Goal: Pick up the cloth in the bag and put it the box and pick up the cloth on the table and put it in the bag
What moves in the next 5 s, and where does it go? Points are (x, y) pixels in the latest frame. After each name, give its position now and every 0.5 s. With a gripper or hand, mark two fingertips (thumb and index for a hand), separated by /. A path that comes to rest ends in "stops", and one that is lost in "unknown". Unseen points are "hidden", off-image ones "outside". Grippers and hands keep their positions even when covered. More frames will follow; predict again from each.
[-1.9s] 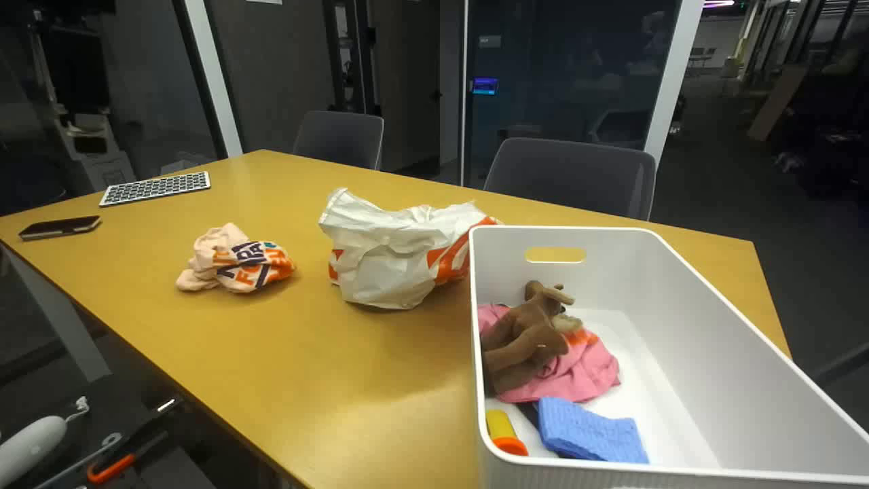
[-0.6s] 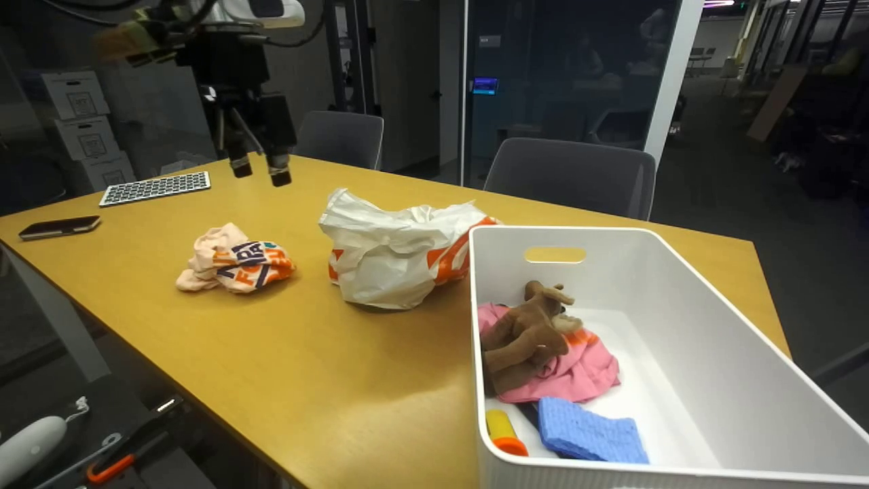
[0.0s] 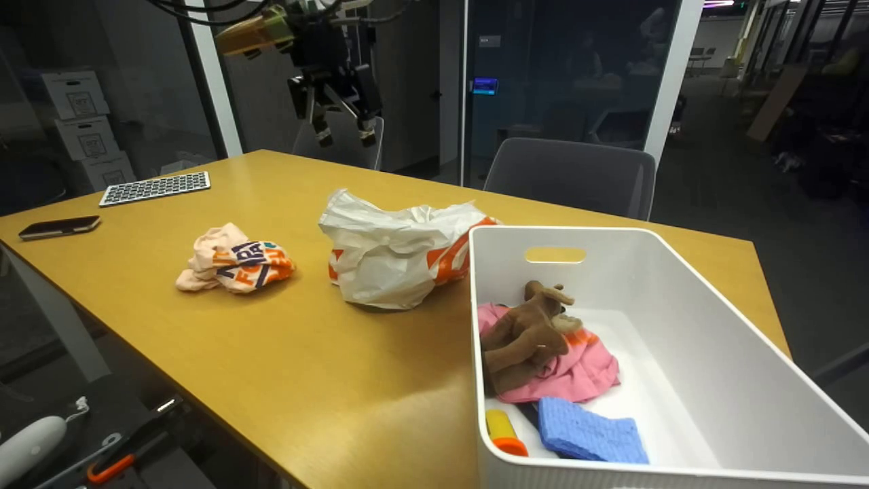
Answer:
white fringed cloth: hidden hidden hidden hidden hidden hidden hidden (414, 218) (427, 161) (460, 97) (553, 94)
gripper: (371, 145)/(331, 147) (389, 186)/(348, 183) (391, 225)/(348, 223) (421, 227)/(378, 232) (440, 239)/(399, 246) (423, 240)/(411, 243) (420, 235)/(420, 235) (417, 186)/(417, 186) (425, 85)/(425, 85) outside outside

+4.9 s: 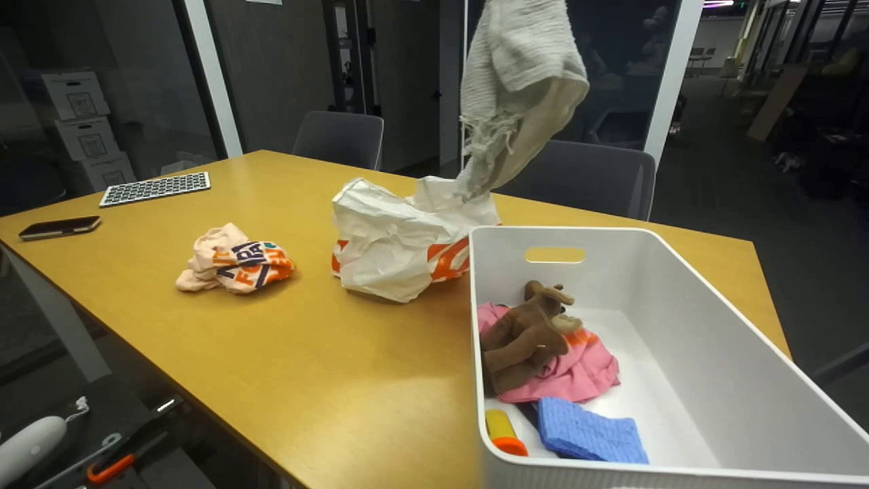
white fringed cloth: (521, 76) (641, 142) (554, 249) (521, 289) (557, 357) (577, 392) stops
gripper: outside outside (572, 123)/(570, 129) (550, 158)/(529, 196) (546, 131)/(518, 184) (455, 129)/(431, 159) (321, 102)/(297, 115) (251, 155)/(220, 151) (189, 208)/(148, 195) (171, 222)/(126, 209) (201, 230)/(154, 225)

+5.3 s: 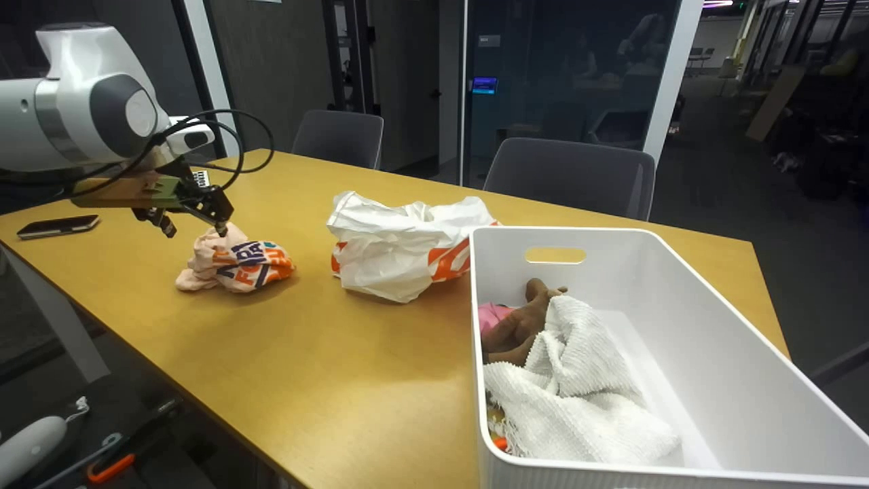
peach cloth with printed letters: (236, 262) (236, 263) (234, 266) (240, 261) (283, 228) (353, 161) (409, 129) (406, 152) (375, 195) (365, 207) (375, 211)
gripper: (222, 232)/(174, 233) (250, 244)/(205, 247) (251, 266)/(211, 267) (246, 260)/(232, 260) (273, 232)/(265, 232) (339, 135)/(332, 137) (409, 96)/(403, 99) (379, 122)/(374, 126) (354, 173)/(350, 177) (345, 196)/(339, 199) (363, 196)/(357, 200)

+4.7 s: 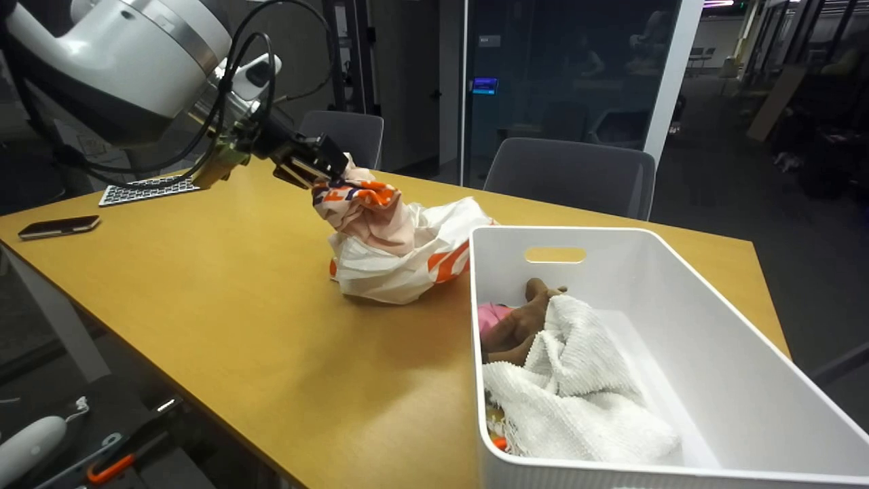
peach cloth with printed letters: (364, 208) (380, 213) (396, 218) (412, 224) (417, 247) stops
white and orange plastic bag: (407, 253) (412, 249) (418, 246) (422, 244) (424, 250) stops
gripper: (348, 191)/(342, 194) (370, 214)/(364, 218) (376, 241)/(369, 244) (403, 213)/(397, 217) (407, 246)/(400, 249) (412, 243)/(393, 254) (415, 210)/(383, 230) (364, 225)/(327, 230) (342, 227)/(305, 226) (345, 244)/(310, 240) (353, 251)/(318, 249)

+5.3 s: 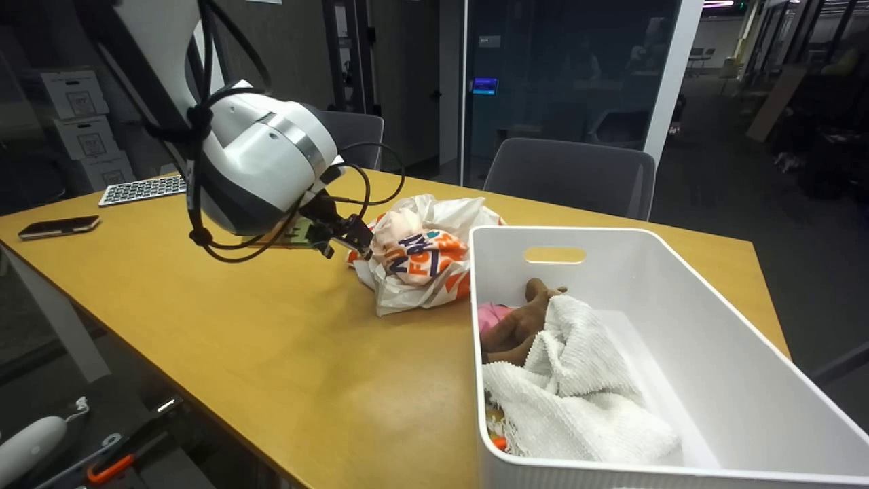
peach cloth with printed letters: (415, 249) (424, 251) (426, 251) (426, 251) (420, 247) (396, 249) stops
white and orange plastic bag: (424, 253) (427, 253) (429, 251) (430, 250) (418, 246) (404, 249) stops
gripper: (367, 256)/(331, 256) (389, 265)/(354, 265) (388, 275)/(373, 275) (381, 266)/(381, 266) (372, 221)/(372, 221) (355, 150)/(355, 150) (342, 183)/(338, 183) (358, 187)/(334, 193) (371, 189)/(344, 192) (387, 207)/(368, 198) (421, 231)/(405, 218)

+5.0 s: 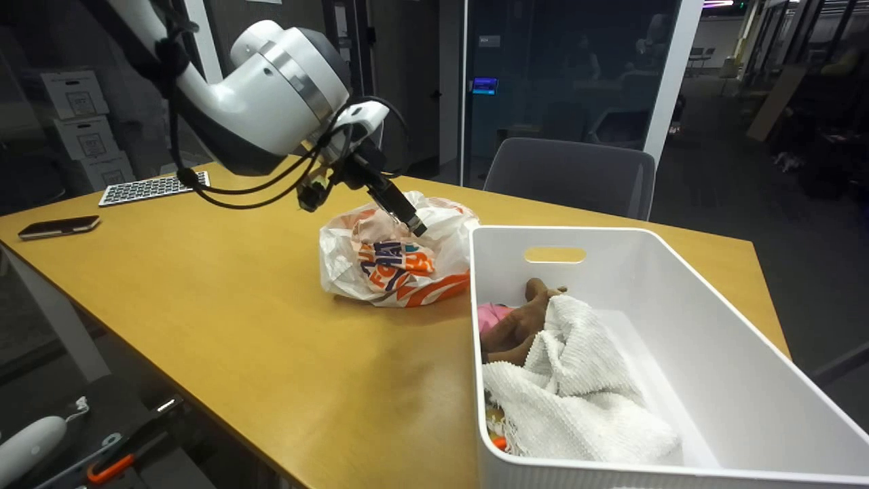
human hand: outside (0, 336)/(15, 344) outside outside outside outside outside (0, 359)/(12, 367) outside outside outside
gripper: (421, 231)/(405, 218) (445, 254)/(428, 239) (451, 269)/(435, 254) (449, 271)/(442, 264) (440, 264)/(440, 264) (438, 234)/(437, 233) (436, 257)/(427, 250) (457, 261)/(433, 251) (459, 279)/(438, 270) (449, 275)/(444, 273) (441, 261)/(440, 261)

